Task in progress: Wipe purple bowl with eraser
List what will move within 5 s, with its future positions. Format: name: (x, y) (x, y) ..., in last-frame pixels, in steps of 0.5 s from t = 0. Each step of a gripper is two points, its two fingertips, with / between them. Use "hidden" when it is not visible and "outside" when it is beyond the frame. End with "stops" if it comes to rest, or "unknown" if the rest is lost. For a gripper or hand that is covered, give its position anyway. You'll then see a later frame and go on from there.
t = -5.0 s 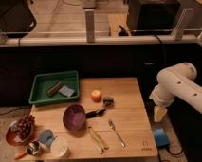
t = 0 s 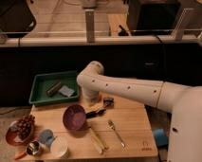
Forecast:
robot's right gripper: (89, 105)/(88, 103) (90, 105)/(85, 96) (85, 94)/(73, 79) (73, 88)/(58, 74) (66, 83)/(57, 75) (64, 82)/(59, 78) (66, 85)/(59, 80) (61, 84)/(46, 74) (59, 86)/(44, 76) (58, 86)/(47, 80) (59, 87)/(47, 80)

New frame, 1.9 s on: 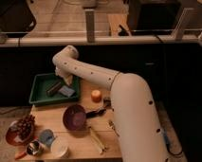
robot's right gripper: (67, 83)/(55, 74) (65, 82)/(57, 77) (66, 85)/(61, 81) (62, 85)/(47, 75) (59, 85)/(43, 76) (58, 86)/(45, 79) (58, 87)/(47, 80) (58, 88)/(47, 81) (59, 88)/(48, 82) (57, 88)/(50, 84) (57, 88)/(50, 84)

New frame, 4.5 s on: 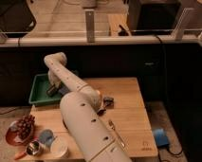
dark rectangular eraser: (54, 89) (54, 87) (53, 85) (55, 86) (60, 93) (65, 99) (70, 106) (71, 112) (72, 117) (75, 117) (77, 115)
robot's right gripper: (57, 88)/(50, 84) (57, 88)/(50, 84) (57, 86)/(50, 81) (58, 85)/(50, 79) (61, 90)/(54, 85) (60, 97)/(59, 96) (71, 101)/(70, 101) (69, 106)/(68, 105) (71, 111)/(70, 111) (72, 112)/(70, 112) (74, 108)/(73, 109)

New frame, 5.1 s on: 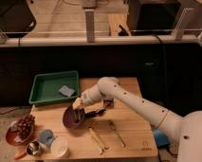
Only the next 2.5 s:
dark rectangular eraser: (77, 114) (75, 116) (73, 119) (71, 120) (75, 117) (79, 114)
robot's right gripper: (74, 108)/(73, 108) (70, 108)/(69, 108) (68, 112)/(67, 113) (68, 115)/(67, 115) (76, 114)/(75, 115) (77, 109)/(75, 109)

